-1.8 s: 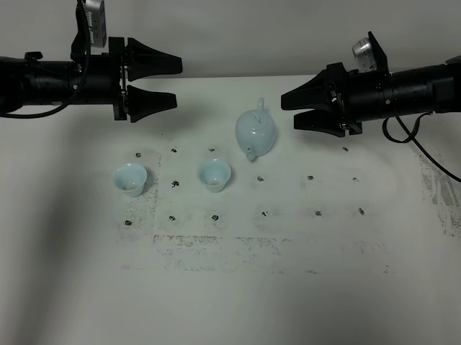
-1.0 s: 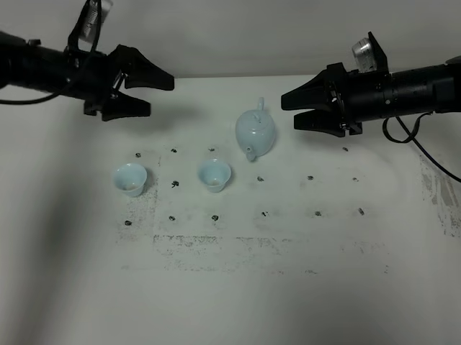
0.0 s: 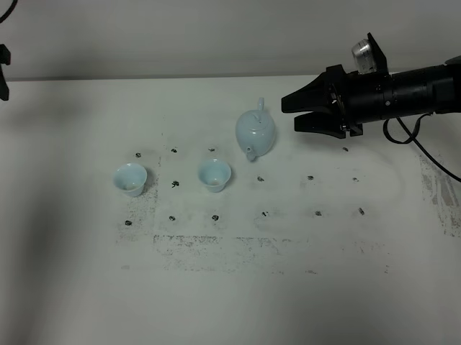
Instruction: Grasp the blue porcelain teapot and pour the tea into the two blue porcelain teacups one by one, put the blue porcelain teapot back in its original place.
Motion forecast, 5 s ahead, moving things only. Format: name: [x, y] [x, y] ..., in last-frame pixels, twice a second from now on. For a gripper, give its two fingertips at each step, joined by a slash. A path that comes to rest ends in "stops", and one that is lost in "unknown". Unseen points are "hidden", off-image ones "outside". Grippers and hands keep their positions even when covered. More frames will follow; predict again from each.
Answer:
right gripper: [282, 105]/[295, 124] [282, 107]/[295, 126] [283, 109]/[295, 127] [283, 109]/[295, 127] [281, 106]/[296, 121] [274, 94]/[299, 96] [267, 86]/[298, 79] [265, 92]/[283, 87] [262, 97]/[269, 94] [279, 101]/[287, 98] [272, 99]/[279, 96]

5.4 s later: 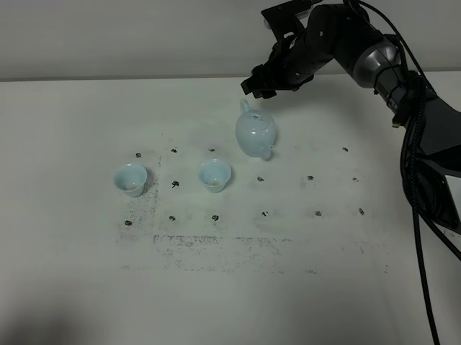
right gripper: [265, 98]/[272, 95] [255, 96]/[262, 93] [242, 101]/[249, 98] [249, 110]/[255, 107] [254, 111]/[261, 108] [259, 104]/[266, 101] [262, 98]/[269, 95] [264, 100]/[271, 97] [266, 106]/[272, 103] [276, 110]/[283, 106] [287, 105]/[293, 102]

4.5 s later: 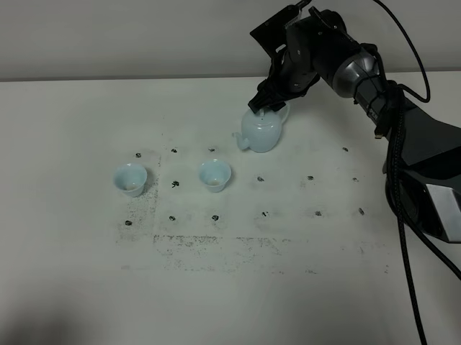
right gripper: [276, 110]/[282, 106] [286, 105]/[293, 102] [296, 101]/[304, 98] [299, 106]/[306, 103] [302, 105]/[310, 101] [315, 87]/[323, 82] [316, 90]/[324, 87] [305, 108]/[312, 106] [308, 121]/[315, 119] [309, 130]/[316, 128] [304, 137]/[312, 134]

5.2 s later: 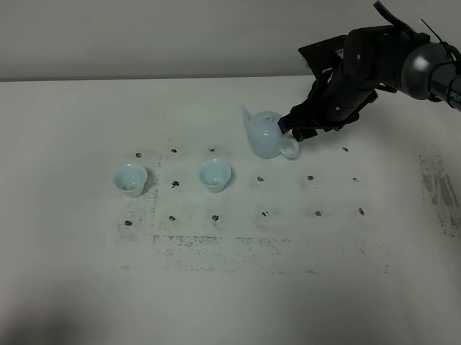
right gripper: [299, 141]/[307, 137] [290, 147]/[299, 143] [286, 151]/[294, 147] [290, 141]/[300, 136] [273, 141]/[295, 133] [258, 135]/[288, 126] [260, 125]/[291, 117] [264, 128]/[295, 121] [269, 139]/[299, 130] [274, 149]/[303, 139] [271, 149]/[298, 141]

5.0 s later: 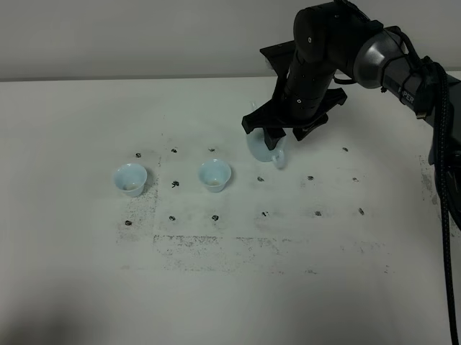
blue porcelain teapot: [267, 137] [267, 137] [267, 137] [268, 137] [269, 138] [268, 138] [265, 135] [255, 128] [241, 104] [212, 114] [186, 111]
right gripper: [271, 149]/[298, 140] [269, 156]/[297, 146] [269, 162]/[296, 152] [276, 160]/[289, 155] [280, 159]/[286, 156] [280, 157]/[286, 154] [278, 152]/[283, 149] [271, 145]/[276, 142] [263, 122]/[268, 118] [237, 126]/[241, 122] [210, 118]/[214, 114]

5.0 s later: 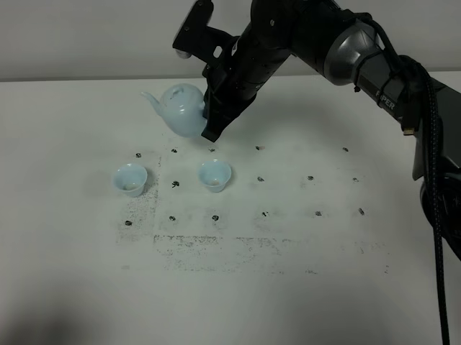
blue porcelain teapot: [184, 111] [157, 128] [149, 134] [155, 137] [163, 141] [167, 142] stops
right gripper: [208, 117]/[212, 113] [183, 134]/[186, 129] [175, 137]/[178, 132] [181, 136]/[182, 131] [188, 137]/[188, 132] [191, 137]/[191, 132] [190, 132]/[189, 127] [189, 132]/[187, 127] [187, 131]/[184, 126] stops

